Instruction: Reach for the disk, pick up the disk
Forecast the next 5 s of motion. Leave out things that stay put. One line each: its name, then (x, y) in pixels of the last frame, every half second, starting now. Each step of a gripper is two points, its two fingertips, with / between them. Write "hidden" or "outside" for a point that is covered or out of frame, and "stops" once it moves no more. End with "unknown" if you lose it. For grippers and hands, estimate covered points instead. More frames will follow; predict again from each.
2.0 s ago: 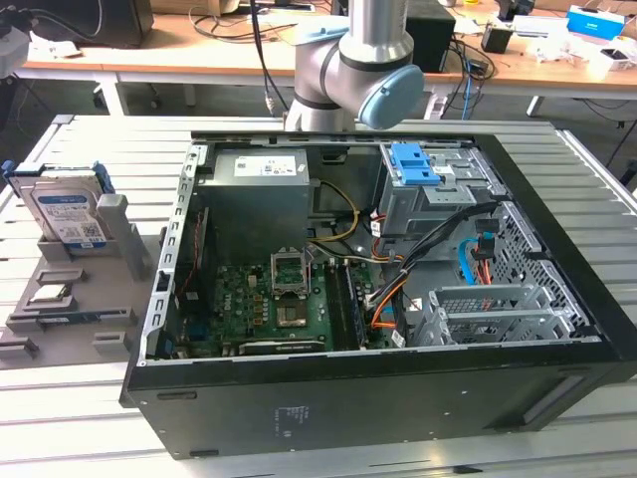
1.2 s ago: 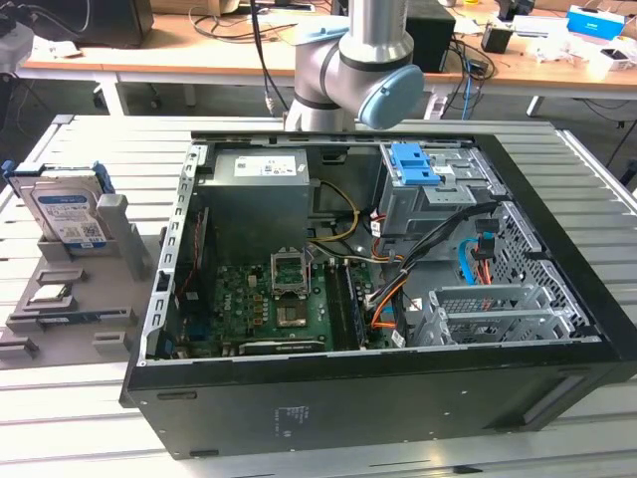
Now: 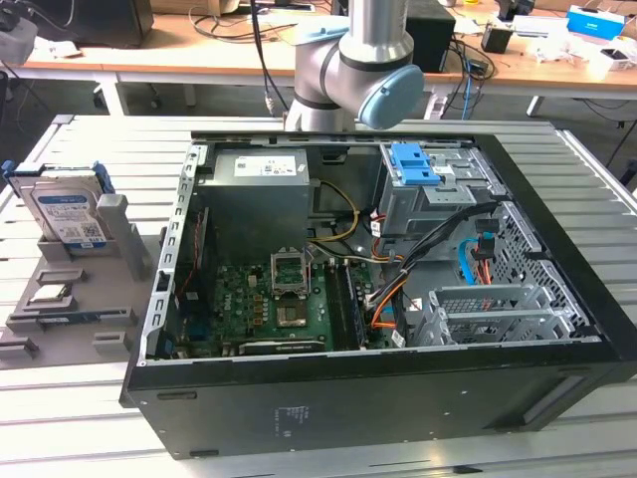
gripper: outside outside outside outside outside outside outside outside outside (4, 155)/outside (16, 144)/outside

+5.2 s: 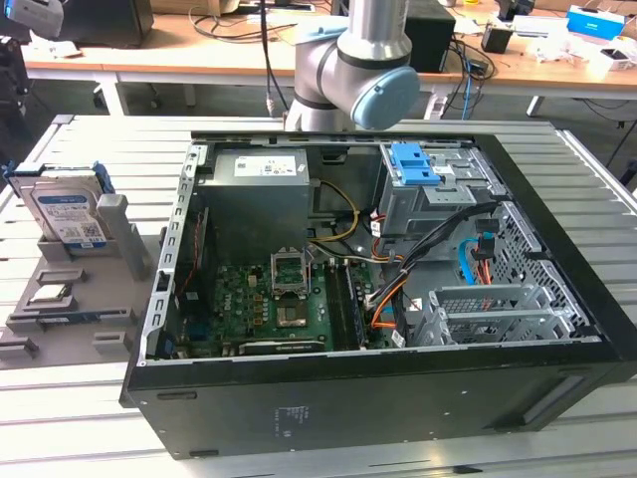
gripper: (17, 143)/outside (25, 151)/(4, 174) (31, 160)/(12, 183) (37, 167)/(19, 190) (42, 175)/(26, 198) (46, 181)/(31, 204) (49, 186)/(35, 208) (51, 189)/(37, 212) (52, 190)/(38, 213) (51, 191)/(39, 212) (50, 195)/(42, 209)

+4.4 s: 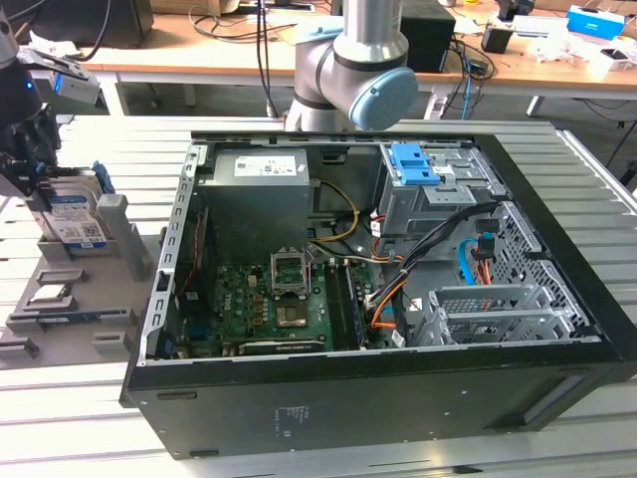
hard disk in blue caddy: (70, 211) (70, 211) (70, 211) (70, 211) (70, 211) (69, 209) (67, 204) (66, 200) (65, 196) (63, 191) (61, 186)
gripper: (52, 190)/(38, 213) (50, 195)/(42, 209) (50, 195)/(42, 209) (50, 195)/(42, 209) (50, 195)/(42, 209) (49, 193)/(41, 207) (46, 188)/(38, 202) (44, 184)/(36, 197) (43, 180)/(34, 193) (40, 174)/(32, 187) (38, 168)/(29, 182)

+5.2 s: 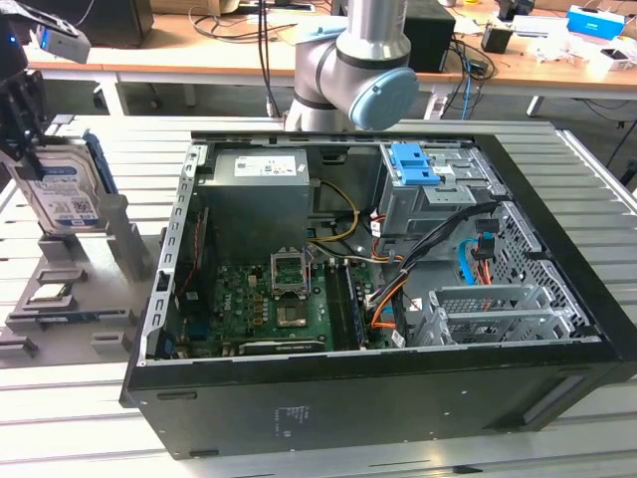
hard disk in blue caddy: (61, 184) (59, 178) (57, 173) (56, 167) (52, 156) (48, 146) (45, 137) (41, 125) (37, 113) (33, 101) (25, 79)
gripper: (37, 167)/(28, 180) (34, 159)/(24, 173) (31, 154)/(21, 167) (29, 148)/(19, 162) (23, 137)/(13, 150) (17, 126)/(6, 139) (12, 117)/(1, 130) (7, 107)/outside (1, 94)/outside outside outside

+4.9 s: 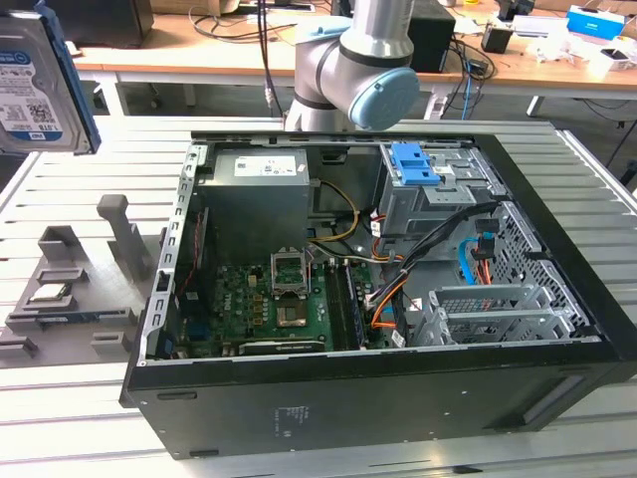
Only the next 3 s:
hard disk in blue caddy: (27, 85) (22, 66) (24, 63) (41, 63) (61, 64) (82, 65) (103, 65)
gripper: outside outside outside outside (15, 37)/(2, 48) (41, 38)/(29, 49) (70, 38)/(60, 49)

